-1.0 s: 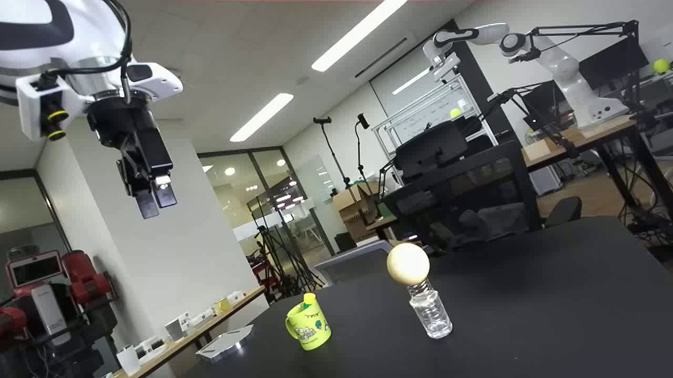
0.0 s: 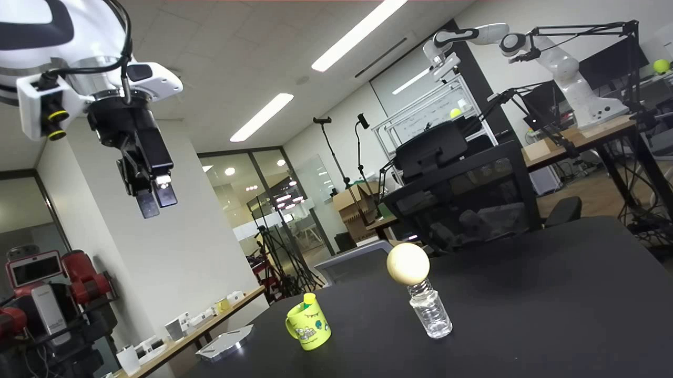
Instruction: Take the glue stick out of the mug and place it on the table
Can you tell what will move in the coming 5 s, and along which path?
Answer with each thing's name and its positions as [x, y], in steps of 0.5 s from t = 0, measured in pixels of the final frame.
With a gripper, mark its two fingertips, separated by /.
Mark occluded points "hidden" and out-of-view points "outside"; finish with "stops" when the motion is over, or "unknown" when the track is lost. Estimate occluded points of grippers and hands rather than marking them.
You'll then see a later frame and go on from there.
green and yellow glue stick: [311, 319] [311, 319] [311, 319] [311, 319] [311, 319] [311, 319] [311, 319] [311, 319] [310, 319] [310, 317] [309, 301]
black robot gripper: [150, 216]/[168, 205] [150, 216]/[168, 205] [159, 223]/[176, 215] [191, 236]/[211, 231] [236, 249]/[261, 245] [272, 255]/[295, 251] [290, 264]/[308, 262] [298, 279]/[311, 278] [305, 293]/[313, 294] [307, 297]/[313, 298] [305, 281]/[312, 281]

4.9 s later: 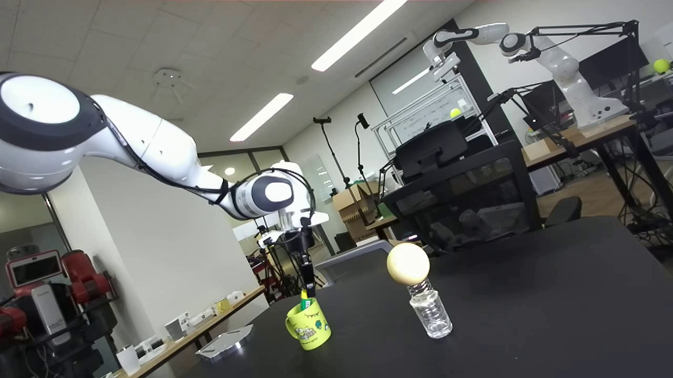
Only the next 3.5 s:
green and yellow glue stick: [309, 315] [308, 261] [308, 227] [318, 220] [380, 206] [444, 201] [480, 220] [505, 248]
black robot gripper: [306, 295]/[312, 296] [303, 241]/[312, 240] [303, 206]/[314, 203] [312, 199]/[324, 196] [370, 185]/[381, 181] [430, 181]/[440, 176] [464, 198]/[475, 193] [489, 223]/[500, 218]

